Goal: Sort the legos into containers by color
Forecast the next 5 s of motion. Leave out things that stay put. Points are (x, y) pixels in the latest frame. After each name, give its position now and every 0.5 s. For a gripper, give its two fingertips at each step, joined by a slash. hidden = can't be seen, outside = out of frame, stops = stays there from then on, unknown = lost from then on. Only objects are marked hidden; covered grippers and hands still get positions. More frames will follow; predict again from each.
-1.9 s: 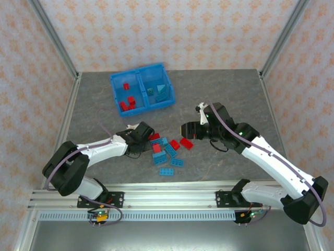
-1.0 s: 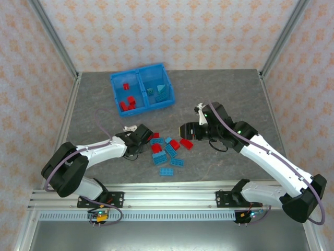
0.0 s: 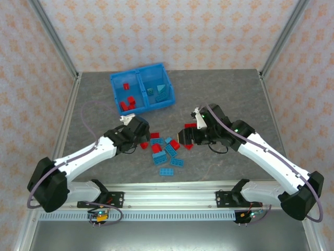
small red brick: (144, 145) hidden hidden (140, 150) (135, 140) hidden (133, 90) hidden (133, 85) stops
long blue brick: (157, 141) (161, 140) (164, 139) (164, 139) (164, 139) (164, 139) (164, 139) (164, 139) hidden hidden (164, 129)
small blue brick: (168, 140) (175, 137) (178, 135) (180, 134) (180, 134) (180, 134) (180, 134) hidden (180, 134) stops
robot's left gripper: (133, 136)/(145, 133) (138, 143)/(149, 140) (139, 146)/(145, 145) (138, 144)/(142, 143) (128, 125)/(132, 124) (123, 77)/(126, 76) (123, 83)/(130, 80) (136, 93)/(147, 99) (136, 150)/(141, 170) (138, 154)/(142, 175) (131, 139)/(145, 153)
robot's right gripper: (180, 138)/(192, 138) (181, 139)/(193, 138) (181, 139)/(193, 139) (180, 145)/(192, 145) (180, 145)/(192, 144) (180, 144)/(192, 143) (180, 143)/(192, 142) (174, 140)/(186, 135) (161, 140)/(171, 134) (160, 140)/(164, 137) (152, 102)/(158, 100)

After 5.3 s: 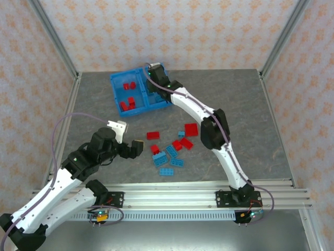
long red brick: (152, 135) (152, 135) (152, 135) hidden hidden hidden hidden hidden (130, 93) stops
robot's left gripper: (123, 136)/(142, 142) (118, 140)/(137, 136) (139, 136)/(157, 134) (146, 137)/(161, 136) (146, 135)/(157, 134) (121, 84)/(132, 81) (123, 89)/(133, 86) (118, 82)/(133, 77) (141, 123)/(157, 122) (147, 150)/(162, 146) (148, 151)/(153, 150)
robot's right gripper: (150, 82)/(156, 81) (149, 87)/(157, 84) (169, 93)/(183, 89) (182, 140)/(198, 135) (181, 144)/(197, 140) (182, 142)/(197, 139) (184, 142)/(199, 139) (185, 142)/(200, 139) (188, 141)/(204, 139) stops

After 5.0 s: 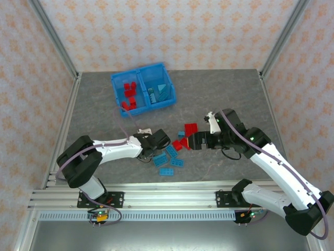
small blue brick: (181, 134) (181, 134) (181, 134) (181, 134) (181, 134) (181, 134) (180, 135) (180, 135) hidden hidden (156, 94)
robot's left gripper: (149, 151)/(154, 150) (128, 101)/(133, 99) (124, 90)/(130, 88) (123, 91)/(132, 88) (137, 106)/(152, 113) (136, 137)/(146, 153) (136, 141)/(147, 156) (135, 139)/(147, 156) (121, 136)/(139, 141) (114, 141)/(133, 142) (130, 145)/(148, 146)
robot's right gripper: (190, 142)/(207, 140) (186, 144)/(201, 143) (188, 144)/(203, 142) (193, 136)/(211, 137) (188, 125)/(204, 126) (174, 130)/(187, 131) (175, 131)/(184, 132) (176, 126)/(181, 127) (159, 80)/(164, 81) (153, 88)/(162, 89) (166, 87)/(178, 87)

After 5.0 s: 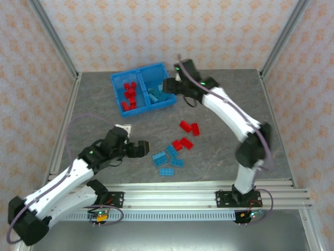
long blue brick: (159, 155) (159, 155) (156, 156) (151, 151) (146, 145) hidden hidden hidden hidden (157, 81) (157, 81)
robot's left gripper: (130, 145)/(147, 145) (156, 149)/(171, 153) (154, 150)/(164, 153) (151, 152)/(158, 154) (144, 137)/(148, 138) (136, 76)/(141, 75) (154, 74)/(158, 74) (151, 68)/(162, 67) (138, 95)/(157, 109) (136, 143)/(142, 165) (134, 147)/(140, 169)
robot's right gripper: (166, 86)/(177, 87) (191, 136)/(203, 134) (191, 137)/(202, 135) (189, 139)/(200, 137) (187, 143)/(198, 142) (187, 139)/(199, 138) (189, 137)/(201, 136) (185, 135)/(197, 135) (173, 150)/(184, 148) (170, 156)/(180, 153) (170, 150)/(175, 149)

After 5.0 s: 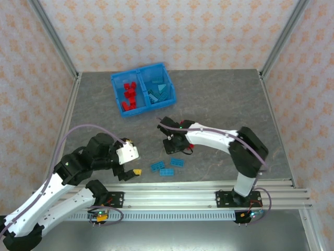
long red brick: (188, 143) (188, 143) (188, 143) (188, 143) (189, 143) (191, 142) (193, 141) (195, 141) (196, 140) stops
robot's left gripper: (134, 147)/(140, 169) (128, 134)/(143, 150) (120, 132)/(138, 143) (125, 135)/(143, 141) (142, 136)/(160, 135) (173, 143)/(183, 143) (174, 142)/(186, 142) (174, 140)/(191, 141) (177, 138)/(189, 138) (179, 138)/(182, 138) (157, 114)/(160, 113)
robot's right gripper: (170, 150)/(175, 148) (162, 90)/(167, 90) (152, 87)/(157, 86) (149, 82)/(157, 81) (179, 87)/(192, 85) (204, 131)/(219, 130) (203, 131)/(218, 130) (204, 131)/(219, 130) (205, 132)/(220, 131) (204, 132)/(220, 131) (199, 137)/(213, 136)

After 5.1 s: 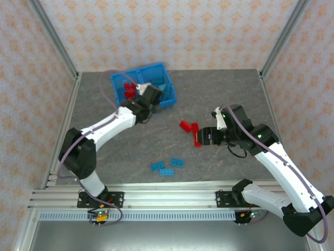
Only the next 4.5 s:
long red brick: (197, 140) (197, 140) (197, 140) (197, 140) (199, 140) hidden hidden hidden (138, 103) (138, 103)
robot's left gripper: (149, 104)/(153, 104) (127, 87)/(131, 86) (125, 88)/(134, 84) (150, 109)/(163, 122) (154, 147)/(158, 167) (141, 131)/(151, 152) (85, 123)/(110, 126) (89, 126)/(113, 129) (104, 126)/(127, 130) (159, 129)/(178, 129)
robot's right gripper: (199, 137)/(213, 136) (199, 137)/(214, 136) (202, 135)/(217, 135) (194, 138)/(208, 138) (195, 140)/(202, 140) (178, 122)/(183, 122) (133, 104)/(138, 103) (131, 101)/(138, 98) (133, 93)/(142, 90) (206, 117)/(220, 116)

